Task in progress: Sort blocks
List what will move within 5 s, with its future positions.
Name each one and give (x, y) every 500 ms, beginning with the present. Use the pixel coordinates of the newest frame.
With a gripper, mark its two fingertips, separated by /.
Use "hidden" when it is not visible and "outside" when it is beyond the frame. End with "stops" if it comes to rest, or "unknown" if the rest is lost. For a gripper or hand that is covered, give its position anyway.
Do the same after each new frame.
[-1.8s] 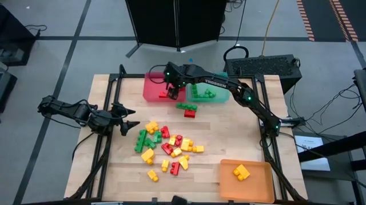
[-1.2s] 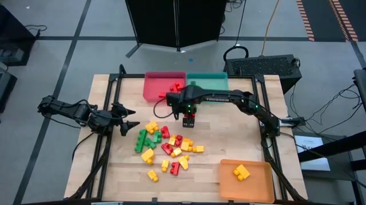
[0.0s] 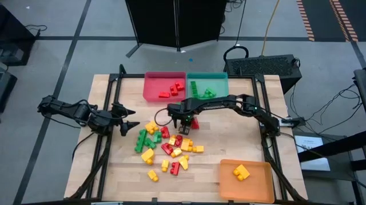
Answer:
red sloped block: (194, 123) (194, 124) hidden hidden hidden (196, 125) (197, 125) (188, 124) (181, 123) stops
robot's right gripper: (185, 122)/(185, 121) (198, 114)/(199, 111) (201, 118)/(207, 116) (192, 128)/(202, 123) (189, 125)/(201, 122) (191, 125)/(202, 122) (195, 125)/(200, 124) (184, 119)/(187, 118) (174, 113)/(175, 111) (176, 125)/(183, 114) (179, 130)/(186, 119)

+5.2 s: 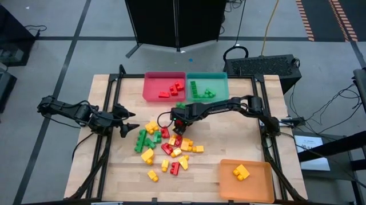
red sloped block: (178, 122) hidden hidden hidden (162, 88) stops
long green block: (186, 106) hidden hidden hidden (186, 106) hidden hidden (180, 116) (179, 116) hidden (196, 88)
robot's right gripper: (180, 127)/(186, 120) (174, 119)/(176, 116) (169, 79)/(172, 77) (167, 85)/(175, 79) (189, 114)/(193, 104) (191, 115)/(195, 105) (180, 128)/(185, 119) (172, 117)/(180, 110) (177, 118)/(181, 115) (176, 110)/(179, 107) (204, 83)/(207, 80)

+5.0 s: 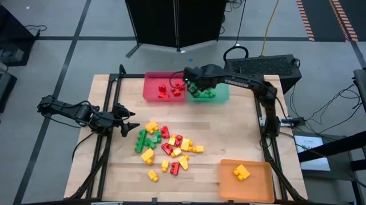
long green block: (196, 88) (216, 86) (218, 86) stops
small yellow block: (198, 149) (198, 149) (198, 149) (198, 149) (198, 149) (198, 149) hidden (205, 146) hidden (230, 174) (230, 174)
robot's right gripper: (204, 83)/(207, 80) (212, 87)/(216, 85) (199, 90)/(207, 85) (193, 138)/(196, 127) (194, 150)/(198, 141) (194, 155)/(198, 145) (196, 150)/(198, 147) (202, 150)/(204, 147) (229, 174)/(231, 170) (236, 182)/(243, 171) (209, 170)/(214, 161)

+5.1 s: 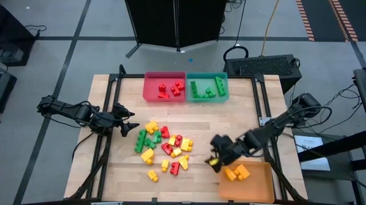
yellow two-stud block: (186, 145) (186, 145) (186, 145) (185, 145) (183, 145) hidden hidden (222, 128) (224, 126) (221, 125) (227, 151)
robot's right gripper: (205, 161)/(210, 151) (191, 146)/(195, 133) (185, 147)/(188, 135) (184, 148)/(188, 137) (185, 144)/(192, 135) (203, 127)/(211, 119) (225, 130)/(226, 117) (226, 130)/(224, 118) (224, 131)/(223, 122) (221, 129)/(223, 120) (224, 154)/(227, 145)

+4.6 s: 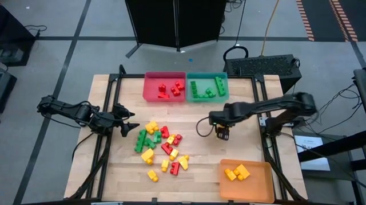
yellow two-stud block: (220, 125) (229, 157) hidden (238, 187) (236, 189) stops
yellow sloped block: (184, 162) (184, 162) (184, 162) (184, 162) hidden hidden hidden hidden (208, 147) hidden (208, 148)
robot's right gripper: (221, 129)/(223, 120) (226, 163)/(228, 154) (237, 181)/(241, 170) (223, 182)/(228, 172) (188, 164)/(186, 150) (183, 170)/(180, 158) (189, 158)/(189, 147) (206, 147)/(212, 137) (200, 144)/(211, 141) (203, 147)/(214, 144) (204, 147)/(213, 144)

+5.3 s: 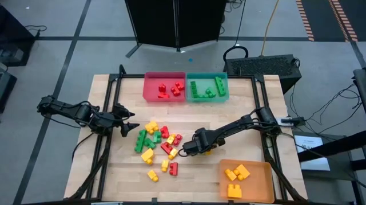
yellow sloped block: (207, 149) hidden (230, 173) hidden hidden (236, 171) stops
robot's left gripper: (135, 115)/(140, 124) (135, 115)/(140, 124) (135, 115)/(140, 124) (135, 114)/(139, 125) (136, 103)/(142, 111) (134, 92)/(140, 102) (129, 84)/(135, 93) (138, 100)/(133, 111) (139, 101)/(135, 112) (139, 100)/(136, 111) (139, 98)/(142, 107)
robot's right gripper: (206, 146)/(209, 144) (214, 151)/(218, 148) (234, 174)/(239, 170) (230, 174)/(239, 165) (187, 152)/(193, 141) (177, 143)/(181, 132) (179, 142)/(181, 131) (184, 143)/(180, 133) (181, 143)/(178, 135) (182, 137)/(181, 133) (172, 101)/(173, 97)

